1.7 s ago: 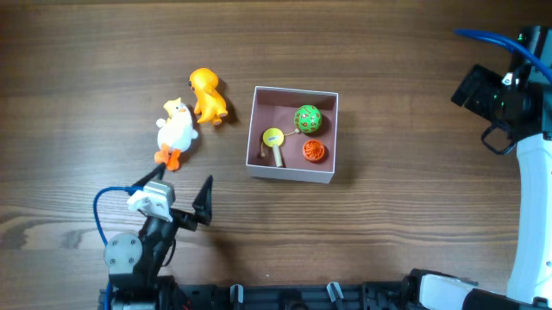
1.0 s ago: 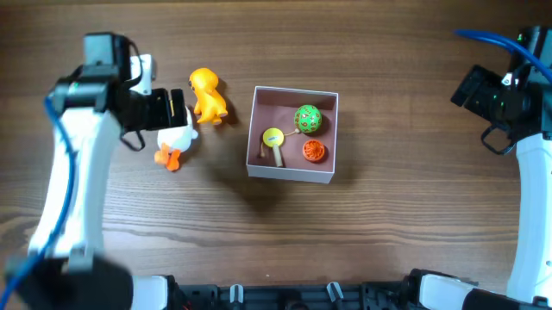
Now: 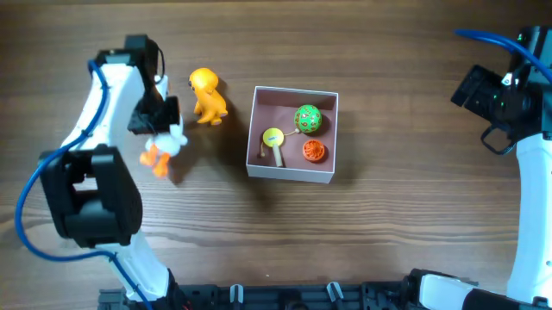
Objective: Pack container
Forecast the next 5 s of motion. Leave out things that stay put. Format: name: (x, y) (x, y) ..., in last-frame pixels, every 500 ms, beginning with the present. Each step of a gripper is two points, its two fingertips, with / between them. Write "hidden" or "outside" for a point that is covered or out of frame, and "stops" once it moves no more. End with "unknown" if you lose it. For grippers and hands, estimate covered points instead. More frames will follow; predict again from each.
white plush duck: (166, 133) (278, 111) (287, 129) (281, 135) (277, 137) stops
orange toy dinosaur: (208, 96) (208, 96) (208, 96) (208, 96) (208, 96) (208, 96) (208, 96) (208, 96) (237, 69) (263, 86) (287, 115)
left gripper: (148, 122)/(176, 125) (263, 101)/(289, 113) (278, 114)/(304, 127) (272, 115)/(301, 128) (267, 109)/(300, 122) (252, 105)/(289, 113) (194, 102)/(238, 88) (191, 102)/(221, 90) (219, 75)/(245, 71) (247, 88)/(273, 90) (273, 112)/(298, 121)

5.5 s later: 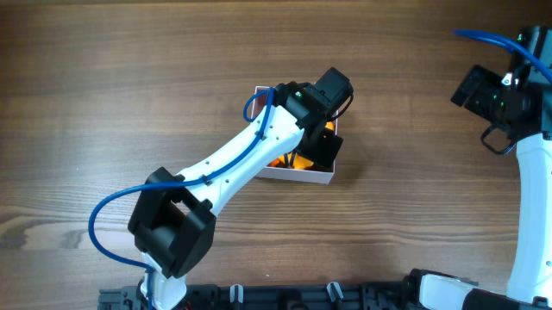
left gripper: (299, 136)/(324, 152) (179, 96)/(216, 85) (144, 87)/(181, 69) (141, 87)/(178, 69) (141, 87)/(178, 69) (141, 87)/(178, 69) (141, 87)/(178, 69) (141, 87)/(178, 69) (141, 87)/(178, 69) (139, 88)/(176, 69) (99, 104)/(148, 76)
right gripper: (457, 96)/(493, 116) (457, 96)/(493, 116) (457, 96)/(493, 116) (457, 96)/(493, 116) (459, 94)/(495, 114) (485, 67)/(501, 68) (415, 132)/(464, 128) (389, 152)/(445, 146) (377, 160)/(430, 152) stops

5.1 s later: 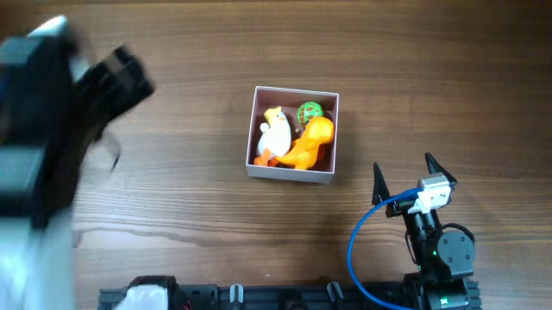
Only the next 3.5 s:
left gripper: (91, 108)/(142, 77) (68, 209)/(116, 188) (91, 199)/(138, 183) (122, 170)/(168, 157) (133, 169)/(181, 163) (137, 166)/(188, 166) stops

